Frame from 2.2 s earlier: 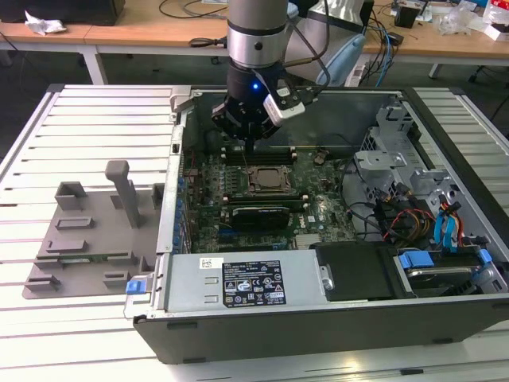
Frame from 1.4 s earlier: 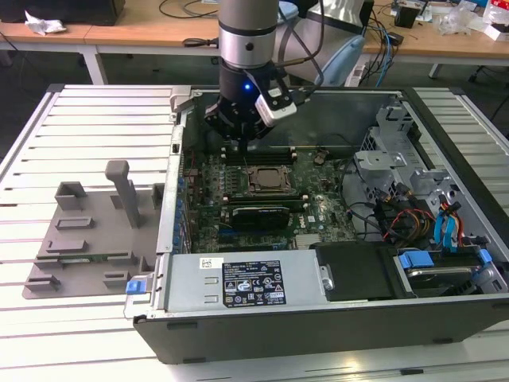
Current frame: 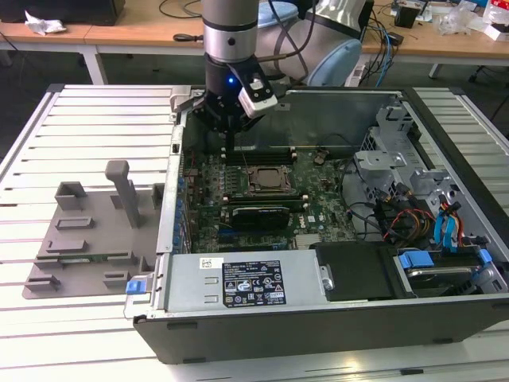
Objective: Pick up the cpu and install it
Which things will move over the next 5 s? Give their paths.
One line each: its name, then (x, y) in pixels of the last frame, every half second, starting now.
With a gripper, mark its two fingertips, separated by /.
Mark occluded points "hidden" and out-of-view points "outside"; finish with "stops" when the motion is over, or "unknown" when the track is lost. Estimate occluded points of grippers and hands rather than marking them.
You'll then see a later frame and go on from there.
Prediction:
thin metal CPU socket lever: (245, 159) (247, 159) (248, 158) (250, 158) (262, 160) stops
gripper: (230, 151)/(230, 152) (234, 150)/(233, 150) (240, 150)/(240, 150) (245, 150)/(245, 150) (252, 150)/(252, 150) (256, 151)/(256, 151) (257, 153)/(257, 153) (257, 153)/(257, 153) (256, 160)/(256, 160) (258, 162)/(258, 162) (261, 163)/(260, 163)

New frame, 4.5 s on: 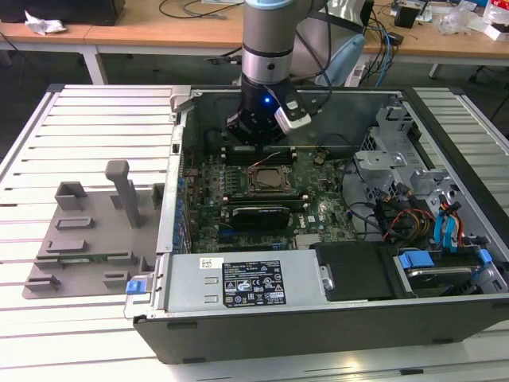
gripper: (258, 162)/(258, 162) (261, 163)/(260, 163) (263, 164)/(263, 164) (266, 166)/(266, 166) (270, 168)/(270, 168) (274, 170)/(274, 170) (276, 170)/(276, 170) (277, 169)/(277, 169) (278, 169)/(278, 169) (279, 178)/(279, 178) (281, 182)/(280, 182)

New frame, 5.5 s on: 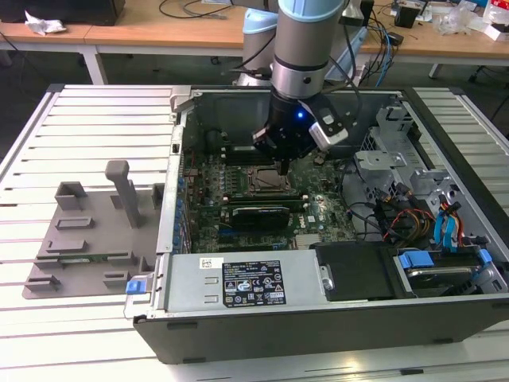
gripper: (282, 178)/(282, 178) (283, 175)/(282, 175) (283, 171)/(283, 171) (284, 169)/(284, 169) (284, 168)/(284, 168) (284, 168)/(284, 168) (285, 172)/(284, 172) (285, 176)/(285, 176) (287, 184)/(286, 184) (285, 188)/(285, 188) (275, 189)/(275, 189)

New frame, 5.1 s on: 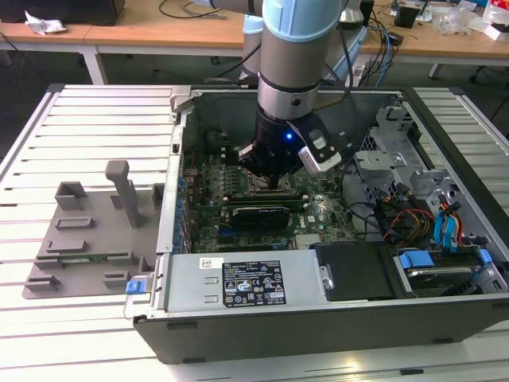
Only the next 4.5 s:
gripper: (274, 190)/(273, 190) (265, 193)/(265, 193) (255, 197)/(254, 197) (248, 199)/(248, 199) (245, 198)/(245, 198) (245, 197)/(244, 197) (245, 194)/(245, 194) (252, 194)/(251, 194) (260, 191)/(260, 191) (263, 183)/(263, 183)

